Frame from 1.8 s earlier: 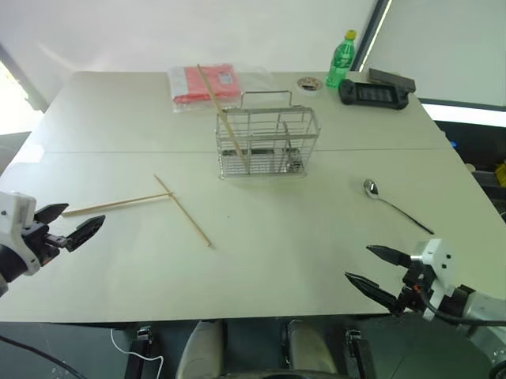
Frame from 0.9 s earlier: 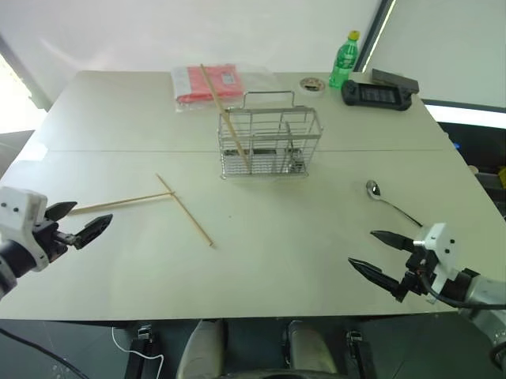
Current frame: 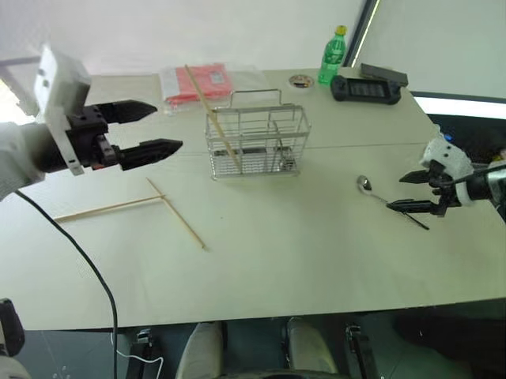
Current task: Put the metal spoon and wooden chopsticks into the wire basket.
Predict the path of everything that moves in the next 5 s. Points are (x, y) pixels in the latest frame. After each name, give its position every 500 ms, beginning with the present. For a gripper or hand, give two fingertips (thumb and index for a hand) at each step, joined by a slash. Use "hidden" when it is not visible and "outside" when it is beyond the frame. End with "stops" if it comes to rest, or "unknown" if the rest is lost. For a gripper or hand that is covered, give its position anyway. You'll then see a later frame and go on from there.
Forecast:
metal spoon: (390, 203) (385, 201) (382, 202) (379, 200) (356, 137) (325, 110) (298, 133) (283, 146) (285, 146) stops
left gripper: (157, 109)/(183, 143) (175, 133)/(197, 169) (176, 136)/(198, 172) (180, 140)/(199, 178) (181, 129)/(200, 169) (176, 122)/(196, 160) (169, 122)/(192, 157) (153, 125)/(176, 159) (145, 148)/(161, 180) (138, 171)/(146, 201) (149, 185)/(153, 207)
right gripper: (398, 181)/(386, 205) (384, 183)/(372, 205) (371, 191)/(366, 200) (364, 191)/(363, 195) (342, 127)/(341, 132) (327, 85)/(325, 90) (325, 85)/(321, 89) (328, 115)/(323, 122) (329, 143)/(320, 161) (330, 171)/(317, 200) (337, 180)/(320, 210)
human hand: outside outside (498, 137)/(491, 131) (493, 137)/(486, 131) outside outside outside outside outside (495, 146)/(489, 141) (494, 146)/(488, 141)

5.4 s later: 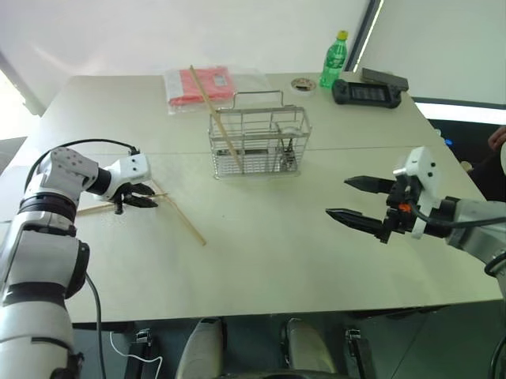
wooden chopstick: (111, 206) (139, 164) (170, 104) (202, 45) (220, 60) (237, 73) (231, 90) (228, 106) (226, 115) stops
left gripper: (155, 193)/(158, 205) (168, 141)/(171, 143) (182, 70)/(186, 72) (197, 0)/(202, 0) (219, 7)/(224, 8) (238, 17)/(244, 17) (219, 63)/(222, 78) (202, 119)/(200, 151) (203, 179)/(192, 219) (209, 201)/(192, 233) (214, 222)/(192, 248)
right gripper: (344, 182)/(325, 210) (345, 175)/(325, 204) (346, 169)/(325, 199) (347, 163)/(326, 193) (350, 163)/(328, 193) (353, 164)/(330, 193) (352, 162)/(329, 190) (349, 161)/(326, 188) (348, 161)/(326, 187) (353, 165)/(328, 190) (357, 169)/(331, 193)

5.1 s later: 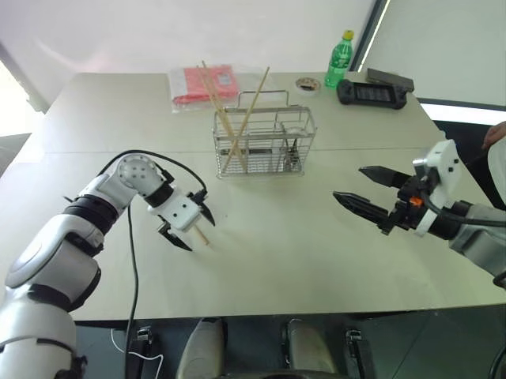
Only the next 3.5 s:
wooden chopstick: (183, 211) (182, 192) (181, 167) (177, 81) (196, 36) (225, 63) (233, 103) (230, 111)
left gripper: (215, 226)/(192, 251) (213, 194)/(204, 206) (215, 149)/(217, 152) outside outside (218, 11)/(223, 12) (219, 40)/(241, 39) (181, 9)/(214, 15)
right gripper: (358, 170)/(332, 193) (358, 169)/(332, 193) (356, 169)/(330, 193) (346, 164)/(324, 192) (339, 160)/(319, 190) (340, 152)/(318, 181) (339, 147)/(316, 178) (332, 147)/(310, 177)
human hand: (489, 144)/(483, 148) (484, 143)/(477, 146) (478, 141)/(470, 144) (474, 141)/(469, 145) (478, 144)/(472, 148) (476, 143)/(470, 147) (477, 143)/(471, 147) (464, 142)/(460, 140)

